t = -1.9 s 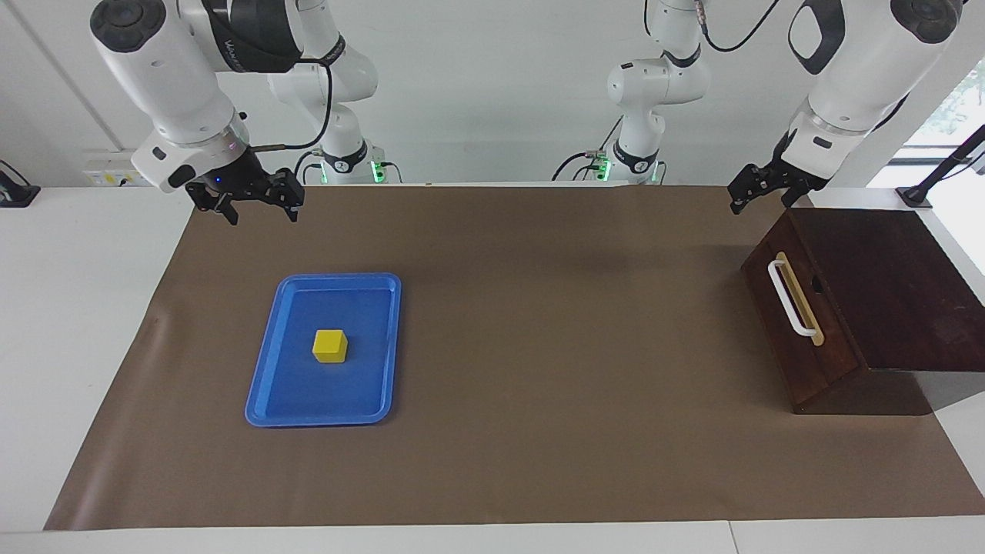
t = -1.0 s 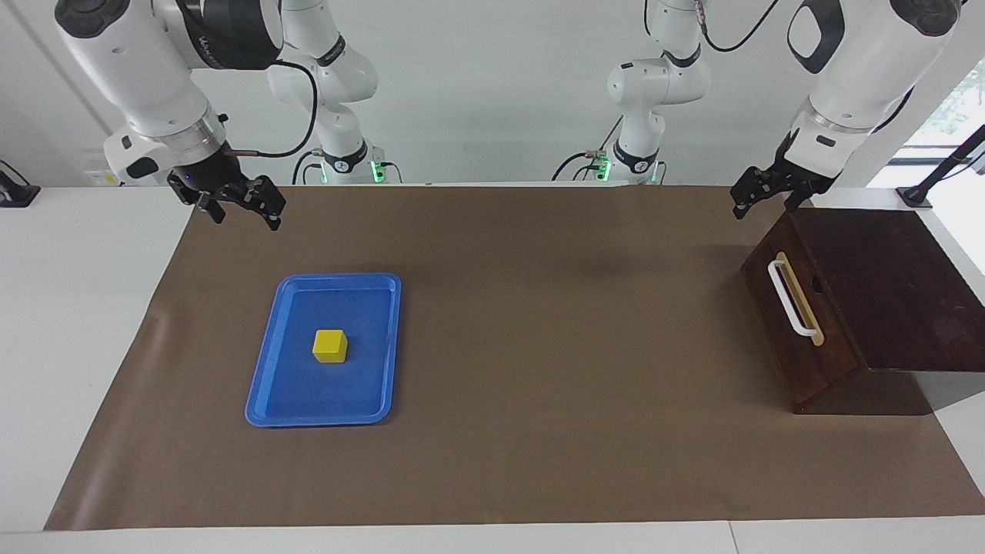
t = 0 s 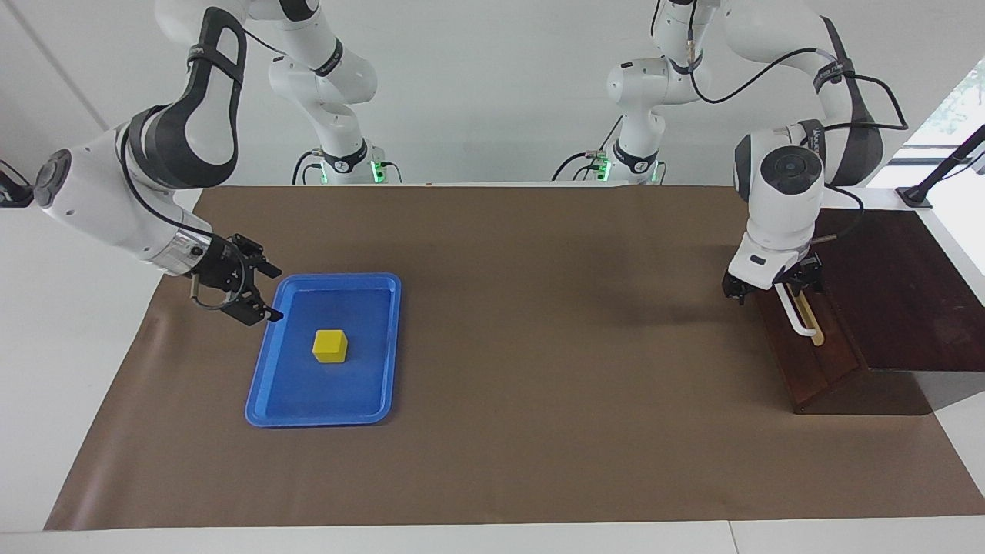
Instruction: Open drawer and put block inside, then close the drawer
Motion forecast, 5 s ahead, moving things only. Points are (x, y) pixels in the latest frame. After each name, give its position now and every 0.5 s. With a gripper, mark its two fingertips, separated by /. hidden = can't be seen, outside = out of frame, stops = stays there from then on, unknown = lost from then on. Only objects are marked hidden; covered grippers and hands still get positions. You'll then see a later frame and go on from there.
yellow block: (329, 346) (329, 346) (329, 346) (329, 346) (329, 346) (329, 346) (329, 346) (332, 342) (334, 339) (344, 340) (379, 336)
wooden drawer with white handle: (856, 305) (856, 305) (856, 305) (856, 305) (854, 305) (837, 306) (818, 306) (792, 306) (778, 306) stops
robot's left gripper: (742, 304)/(792, 295) (741, 309)/(790, 301) (742, 312)/(791, 303) (751, 317)/(802, 309) (745, 321)/(796, 313) (729, 327)/(777, 315) (701, 329)/(748, 317) (675, 332)/(719, 318) (662, 330)/(706, 316) (669, 323)/(713, 306) (670, 307)/(702, 279)
robot's right gripper: (282, 279)/(283, 320) (288, 305)/(287, 345) (297, 320)/(296, 359) (312, 329)/(308, 368) (322, 328)/(317, 367) (327, 327)/(322, 366) (328, 326)/(323, 364) (328, 332)/(325, 358) (329, 334)/(328, 355) (327, 336)/(326, 358) (402, 331)/(405, 355)

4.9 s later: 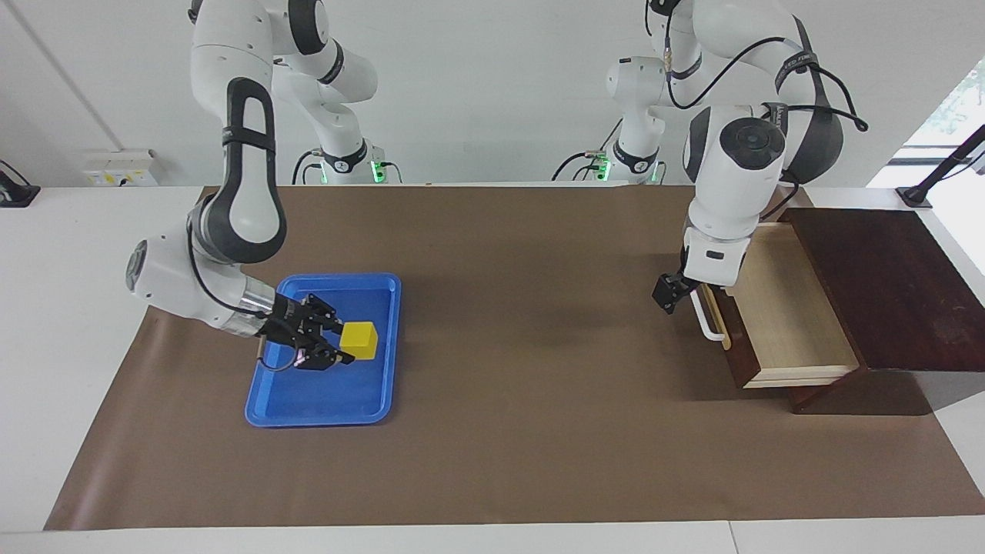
yellow block: (359, 340) (471, 317) (543, 298) (554, 292) (554, 291) (553, 291) (553, 291) (556, 293) (577, 290) (701, 273) (767, 273)
robot's left gripper: (672, 307)/(709, 282) (660, 310)/(663, 269) (607, 309)/(595, 268) (579, 311)/(569, 271) (566, 311)/(556, 272) (563, 307)/(556, 284) (563, 307)/(557, 284) (566, 308)/(559, 285) (584, 303)/(577, 279) (731, 284)/(716, 259) (783, 287)/(772, 262)
robot's right gripper: (380, 334)/(382, 358) (499, 309)/(505, 333) (535, 290)/(544, 313) (538, 289)/(547, 311) (538, 289)/(547, 311) (538, 289)/(547, 312) (538, 290)/(547, 312) (536, 290)/(546, 316) (508, 290)/(519, 331) (378, 286)/(398, 318) (277, 230)/(324, 240)

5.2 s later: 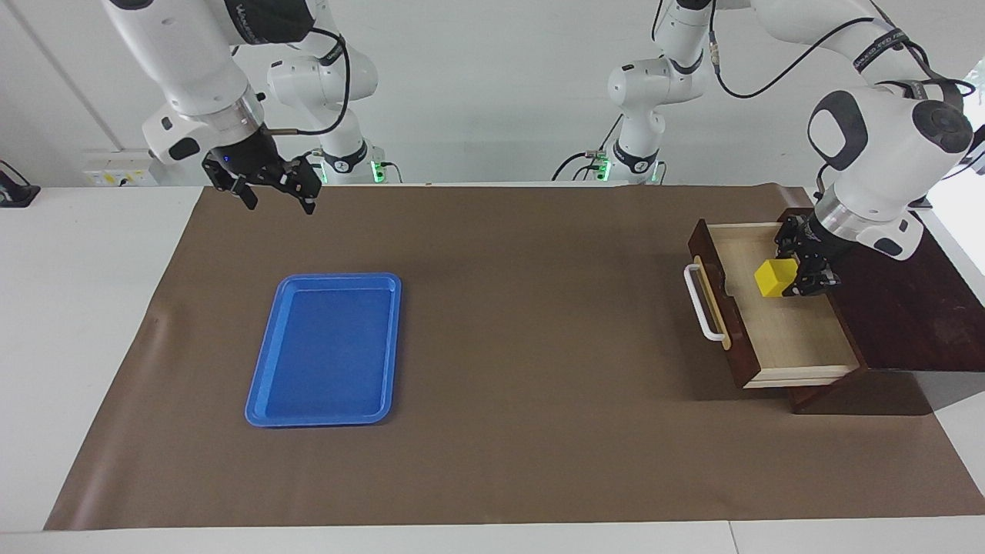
yellow block: (776, 277) (762, 288) (756, 292) (757, 292) (757, 292) (759, 292) hidden hidden hidden hidden hidden
wooden drawer with white handle: (773, 306) (773, 306) (773, 306) (773, 306) (773, 306) (775, 306) (825, 305) (853, 305) stops
robot's left gripper: (789, 294)/(778, 270) (777, 303)/(764, 280) (779, 307)/(759, 273) (726, 304)/(709, 264) (713, 310)/(698, 271) (730, 310)/(714, 271) (782, 308)/(763, 269) (818, 303)/(797, 265) (812, 299)/(800, 261) (767, 261)/(788, 230) (740, 235)/(785, 226)
robot's right gripper: (253, 201)/(307, 205) (236, 201)/(290, 206) (225, 213)/(279, 216) (223, 213)/(277, 216) (215, 214)/(268, 218) stops

